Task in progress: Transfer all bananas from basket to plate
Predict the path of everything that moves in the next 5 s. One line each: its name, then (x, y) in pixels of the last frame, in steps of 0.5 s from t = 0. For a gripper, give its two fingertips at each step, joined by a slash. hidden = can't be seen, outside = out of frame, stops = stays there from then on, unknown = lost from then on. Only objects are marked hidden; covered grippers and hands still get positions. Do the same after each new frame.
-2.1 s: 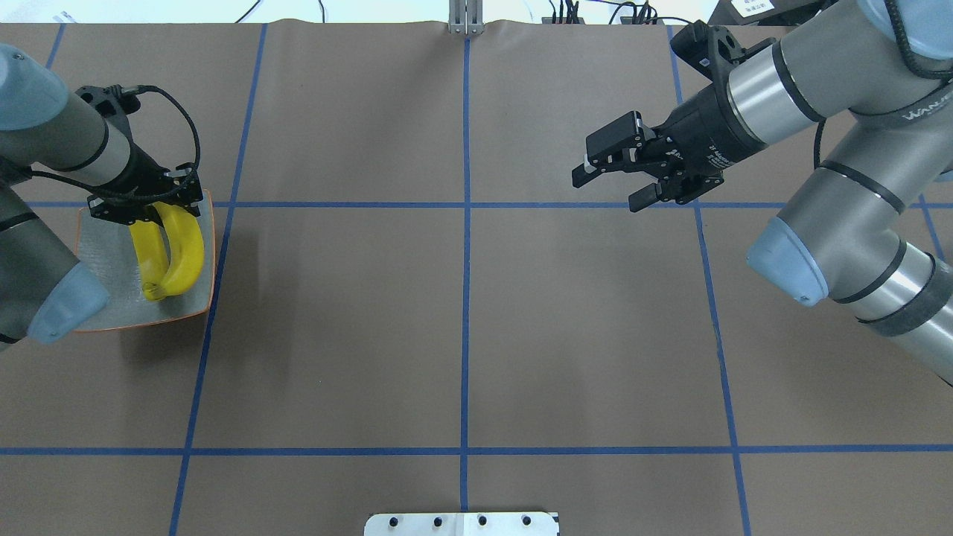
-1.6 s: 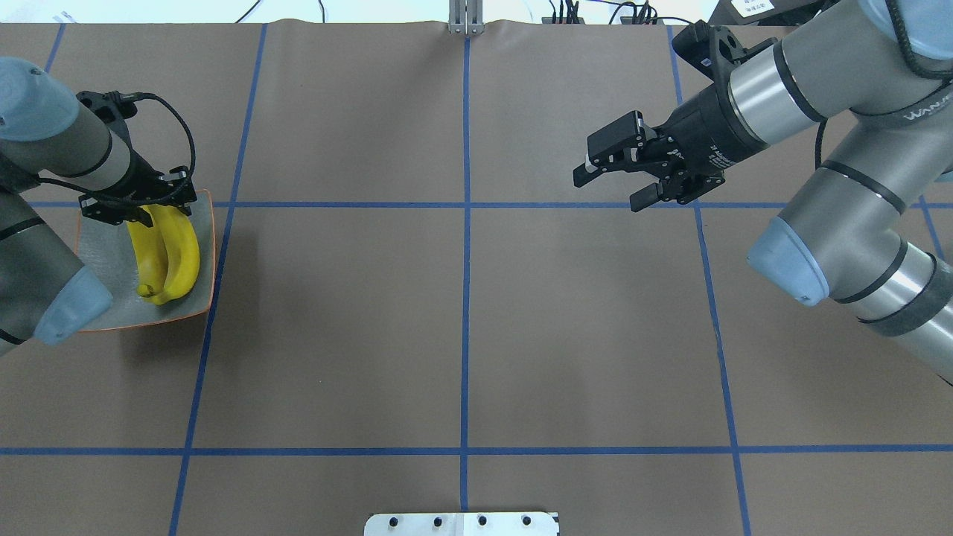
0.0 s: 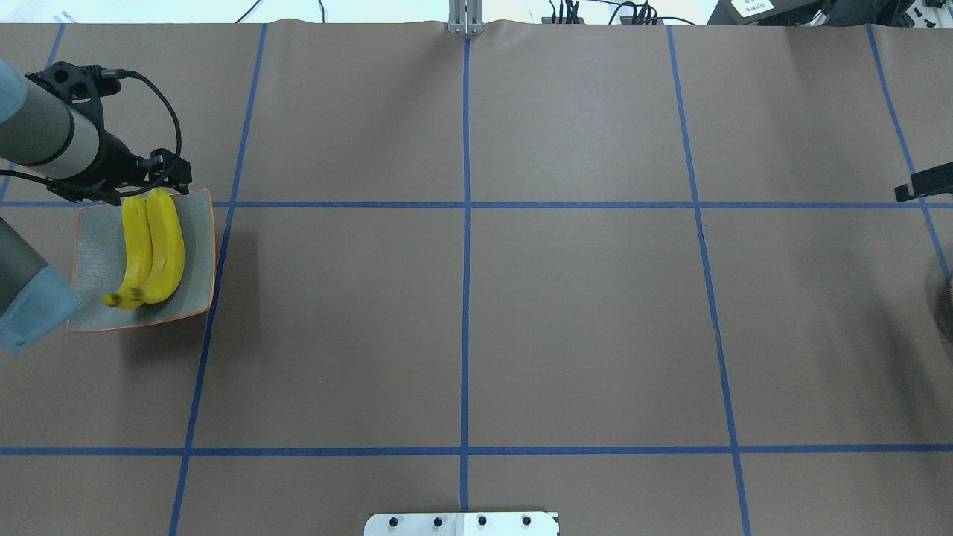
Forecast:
robot's left gripper: (120, 199)/(183, 190) (123, 201)/(186, 192) (128, 206)/(191, 194) (131, 210)/(193, 198) (137, 216)/(198, 205) (139, 220)/(200, 208) (142, 223)/(203, 212) (146, 228)/(207, 217) (147, 229)/(208, 218) (153, 236)/(213, 225) (156, 237)/(216, 226)
robot's right gripper: (896, 195)/(947, 193) outside outside outside outside outside outside outside outside stops

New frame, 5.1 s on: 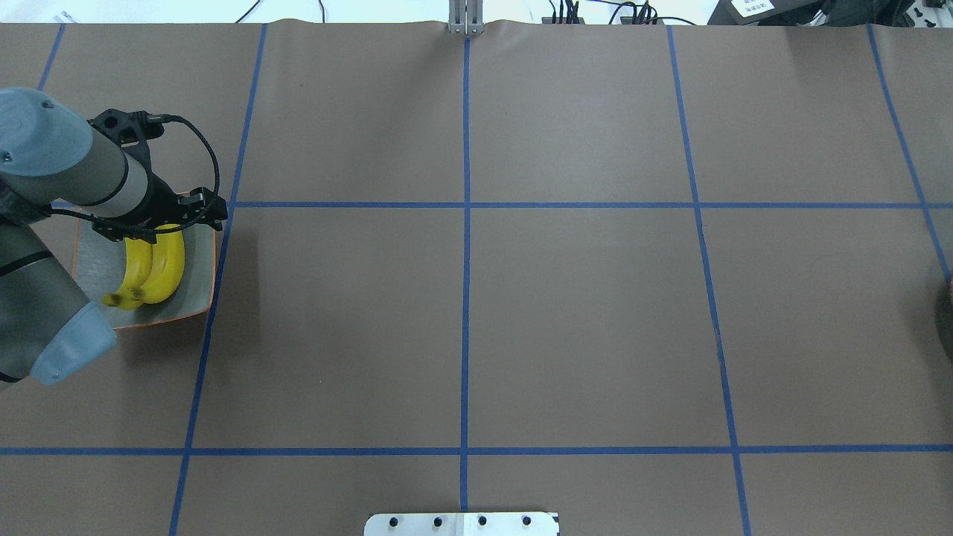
long greenish-yellow banana: hidden hidden hidden hidden hidden hidden hidden hidden hidden (715, 188) (628, 229)
robot's left gripper: (156, 237)/(217, 226) (158, 238)/(218, 227) (159, 238)/(219, 227) (159, 239)/(219, 228) (160, 239)/(220, 228) (162, 241)/(222, 230) (169, 237)/(228, 227) (213, 215)/(272, 205) (288, 222)/(347, 214) (365, 252)/(421, 236) (400, 258)/(451, 231)
robot's right gripper: outside outside outside outside outside outside outside outside (865, 122)/(884, 121) (719, 134)/(740, 135) (608, 173)/(630, 175)

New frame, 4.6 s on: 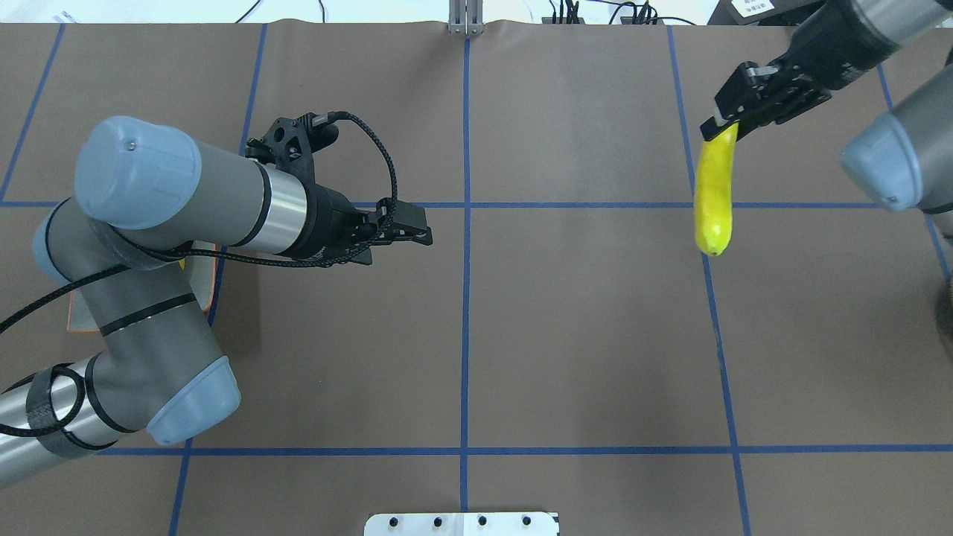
long greenish-yellow banana: (715, 188) (618, 234) (559, 263) (531, 279) (515, 286) (515, 287) (514, 287) (515, 287) (513, 284) (510, 278) (426, 253)
robot's left gripper: (370, 254)/(425, 237) (403, 258)/(454, 231) (422, 276)/(470, 240) (453, 304)/(503, 267) (480, 320)/(532, 284) (492, 318)/(545, 283) (500, 319)/(549, 287) (513, 316)/(544, 296) (515, 319)/(539, 301) (511, 319)/(534, 301) (468, 300)/(489, 283)
robot's right gripper: (704, 137)/(725, 139) (598, 178)/(620, 180) (547, 206)/(569, 206) (521, 215)/(544, 214) (507, 219)/(530, 218) (505, 220)/(528, 219) (505, 221)/(528, 220) (504, 221)/(527, 220) (494, 217)/(534, 218) (489, 204)/(544, 210) (512, 165)/(568, 181)

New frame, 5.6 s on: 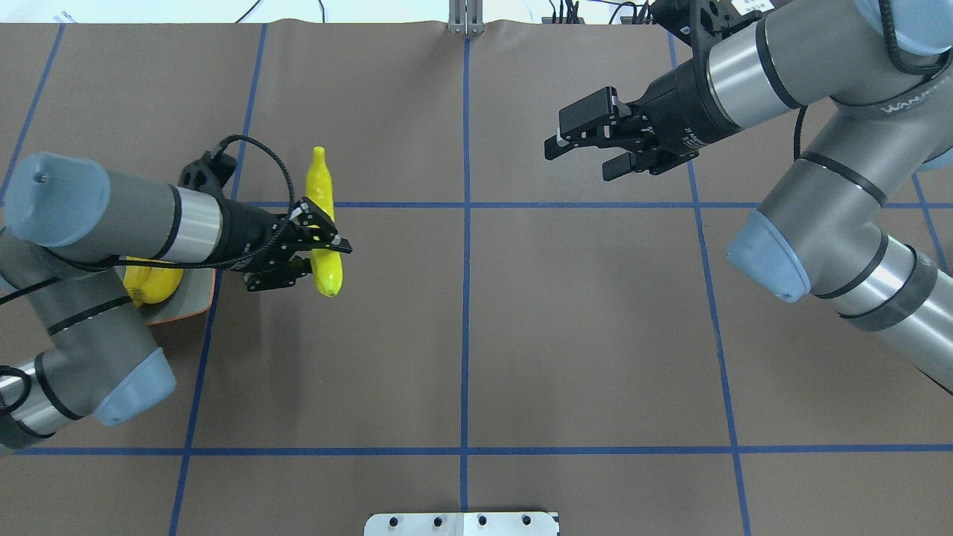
long greenish-yellow banana: (323, 223) (267, 221) (211, 218) (179, 219) (177, 221) (183, 234) (188, 246) stops
robot's left gripper: (335, 268)/(352, 249) (262, 267)/(277, 247) (222, 262)/(238, 243) (180, 261)/(199, 245) (183, 263)/(201, 247) (180, 265)/(200, 248) (162, 271)/(203, 237) (151, 231)/(190, 193) (144, 172)/(182, 128) (147, 130)/(186, 92) (126, 124)/(181, 101)
robot's right gripper: (548, 154)/(600, 174) (558, 155)/(610, 175) (561, 156)/(613, 175) (561, 156)/(613, 176) (561, 156)/(613, 175) (562, 157)/(614, 176) (565, 151)/(616, 170) (616, 110)/(667, 136) (762, 96)/(811, 113) (918, 118)/outside outside

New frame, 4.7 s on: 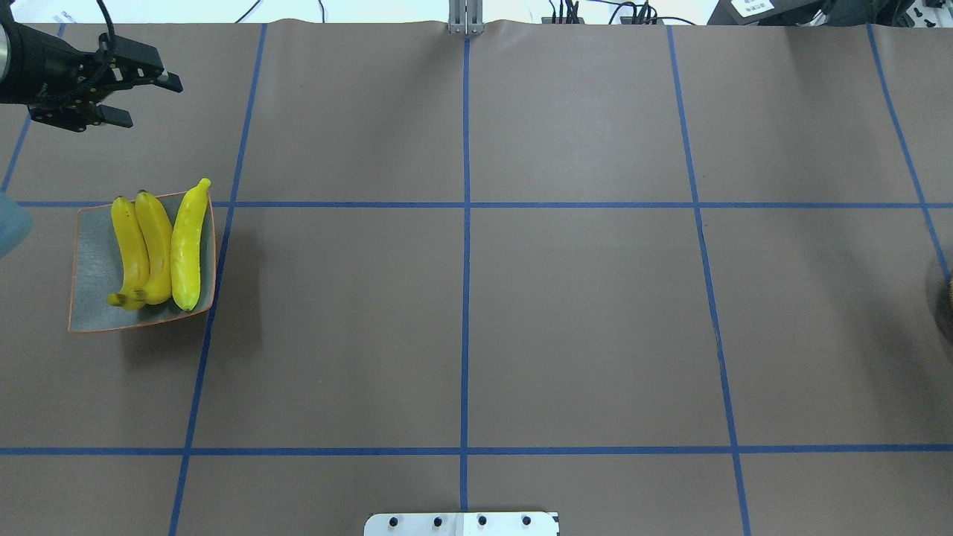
robot's left gripper: (135, 121)/(181, 89) (129, 130)/(187, 110) (151, 146)/(209, 128) (170, 152)/(228, 136) (175, 154)/(233, 138) (177, 157)/(236, 141) (182, 162)/(240, 148) (184, 165)/(242, 152) (188, 168)/(245, 155) (193, 174)/(251, 161) (195, 175)/(253, 163)

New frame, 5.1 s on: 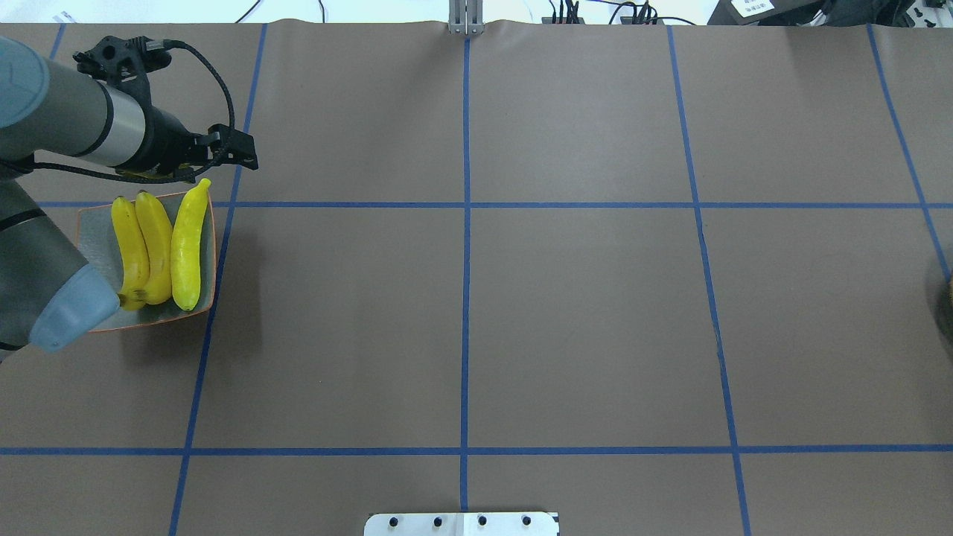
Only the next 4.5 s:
robot's right gripper: outside outside outside outside outside outside outside outside outside (867, 49)/(893, 55)

